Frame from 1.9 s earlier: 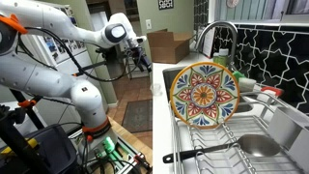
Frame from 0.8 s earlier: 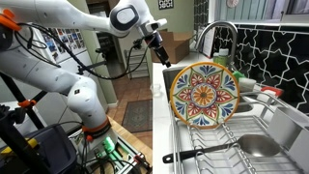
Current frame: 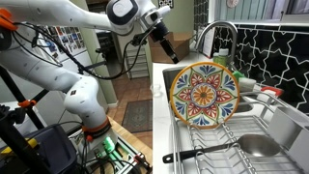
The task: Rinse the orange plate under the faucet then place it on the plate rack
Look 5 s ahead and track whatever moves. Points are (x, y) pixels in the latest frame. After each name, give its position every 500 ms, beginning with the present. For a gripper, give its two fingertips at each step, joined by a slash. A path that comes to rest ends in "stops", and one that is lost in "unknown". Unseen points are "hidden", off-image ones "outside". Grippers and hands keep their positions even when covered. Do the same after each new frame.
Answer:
orange-rimmed floral plate: (205, 95) (205, 95) (205, 95) (205, 95) (205, 95) (205, 94) (205, 90) (203, 85) (199, 77) (193, 69) (186, 67)
gripper: (178, 63)/(177, 60) (187, 67)/(186, 66) (195, 76)/(193, 73) (198, 82)/(195, 78) (200, 81)/(198, 79) (201, 79)/(200, 78) (201, 76)/(200, 76) (198, 68)/(197, 68) (195, 59)/(195, 60) (185, 51)/(184, 53) (177, 55)/(176, 57)

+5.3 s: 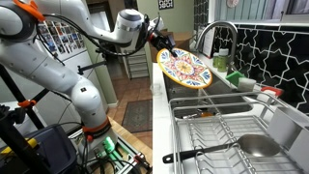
orange-rimmed floral plate: (184, 68) (184, 65) (188, 62) (190, 62) (190, 65) (190, 68) (189, 71) (189, 69) (188, 67) (190, 66) (192, 67)
gripper: (177, 56)/(176, 58) (175, 56)/(174, 58) (178, 56)/(177, 57) (179, 57)/(179, 59) (180, 59)/(180, 61) (180, 64)/(179, 65) (180, 65)/(179, 66) (179, 64)/(178, 65) (178, 61)/(177, 63) (181, 61)/(180, 62) (182, 63)/(182, 64)

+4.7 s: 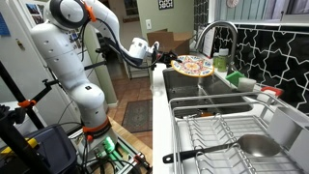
orange-rimmed floral plate: (193, 66) (192, 68) (191, 68) (192, 65) (192, 63) (191, 67) (188, 69) (184, 69) (182, 70) (180, 71) (178, 72)
gripper: (182, 61)/(182, 63) (182, 63)/(182, 64) (181, 62)/(181, 63) (180, 59)/(179, 60) (182, 57)/(182, 58) (183, 60)/(182, 61) (179, 62)/(179, 63) (175, 62)/(174, 63) (172, 62)/(171, 63) (171, 63)/(170, 64) (172, 64)/(170, 65)

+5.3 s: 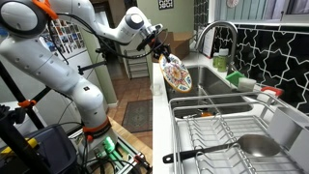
orange-rimmed floral plate: (176, 73) (178, 65) (180, 58) (180, 58) (187, 55) (201, 54) (212, 57) (212, 59) (214, 65) (216, 76) (217, 87)
gripper: (170, 62)/(169, 63) (173, 50)/(172, 51) (174, 45)/(174, 46) (174, 45)/(174, 46) (180, 40)/(179, 41) (193, 38)/(193, 38) (200, 43)/(200, 42) (201, 46)/(201, 46) (206, 50)/(205, 49) (210, 66)/(209, 65) (211, 73)/(210, 72)

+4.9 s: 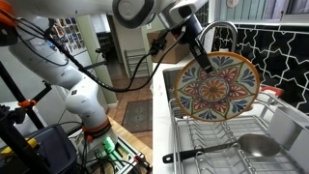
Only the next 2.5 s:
orange-rimmed floral plate: (217, 87) (216, 91) (216, 95) (209, 98) (207, 98) (206, 99)
gripper: (211, 73)/(210, 71) (211, 78)/(211, 77) (211, 81)/(211, 80) (212, 82)/(210, 78) (214, 79)/(208, 70) (212, 54)/(206, 47)

